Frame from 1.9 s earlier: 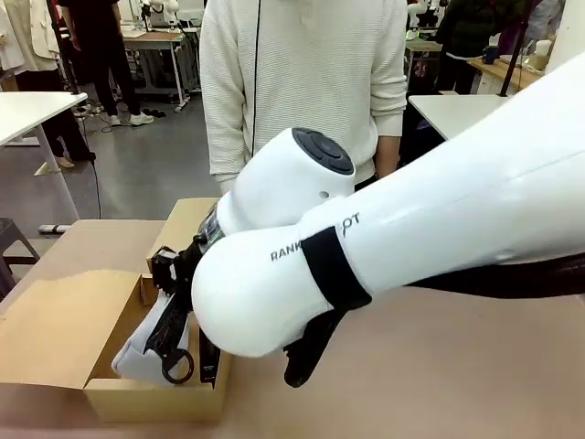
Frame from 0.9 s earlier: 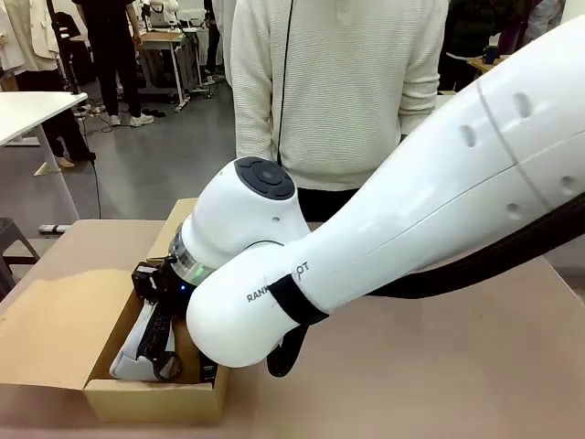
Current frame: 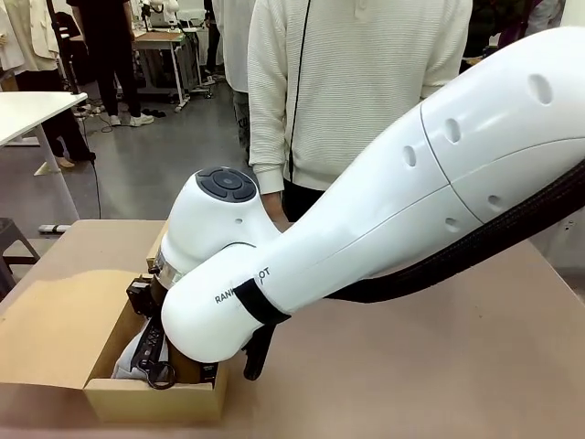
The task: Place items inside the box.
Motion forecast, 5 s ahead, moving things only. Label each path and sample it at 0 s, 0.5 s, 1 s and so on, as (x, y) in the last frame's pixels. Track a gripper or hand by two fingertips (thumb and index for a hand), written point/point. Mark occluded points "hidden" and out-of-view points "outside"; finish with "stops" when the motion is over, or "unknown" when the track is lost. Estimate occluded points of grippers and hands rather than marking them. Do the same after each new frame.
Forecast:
robot's right gripper: (174, 338)/(140, 322) (175, 340)/(132, 316) (187, 327)/(141, 299) (200, 334)/(152, 306) (186, 319)/(137, 282) (318, 230)/(308, 162) (486, 295)/(491, 243) (540, 288)/(555, 239) (523, 291)/(535, 243) stops

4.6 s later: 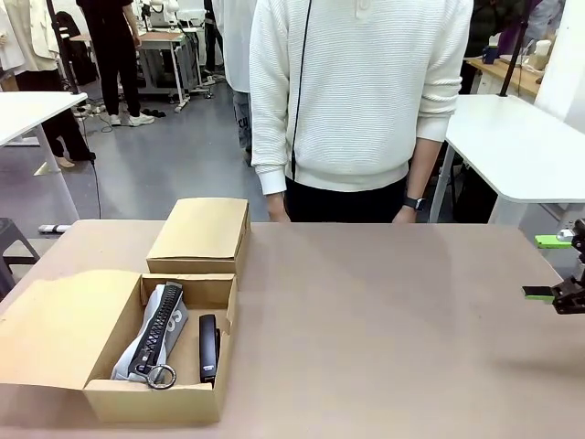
robot's left gripper: outside outside outside (2, 177)/(7, 155) (27, 273)/(40, 232) (31, 284)/(42, 246) (15, 313)/(27, 273) (32, 342)/(45, 306) (21, 332)/(30, 296) outside/(6, 295) (30, 331)/(41, 297)

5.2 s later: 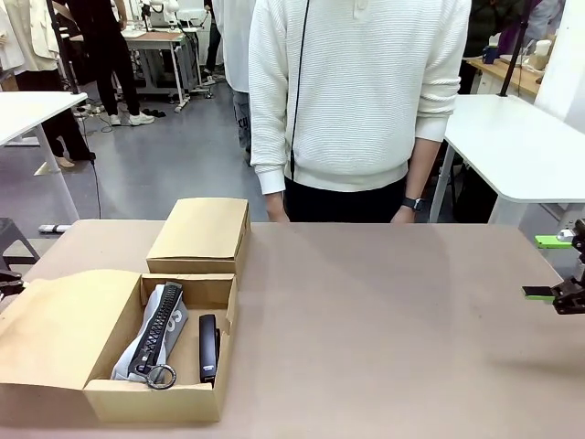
cardboard box with hinged lid: (121, 345) (119, 331) (122, 319) (139, 327) (160, 338) (165, 345) (165, 343) stops
hand on the left: (290, 227)/(282, 241) (290, 227)/(282, 241) (292, 227)/(284, 241) (299, 227)/(291, 241) (307, 227)/(299, 241) (306, 225)/(298, 239) (295, 225)/(287, 239) (284, 226)/(275, 240) stops
hand on the right: (388, 229)/(394, 242) (389, 229)/(395, 242) (391, 229)/(397, 242) (399, 230)/(406, 244) (409, 233)/(416, 246) (413, 234)/(419, 248) (403, 233)/(409, 247) (392, 231)/(398, 245) stops
robot's left gripper: (34, 330)/(46, 296) (20, 293)/(40, 256) (25, 264)/(49, 220) (103, 293)/(129, 245) (173, 309)/(189, 268) (195, 323)/(208, 284) (193, 320)/(206, 281) (140, 280)/(166, 252) (55, 216)/(105, 239) (86, 242)/(113, 271) (77, 235)/(108, 265)

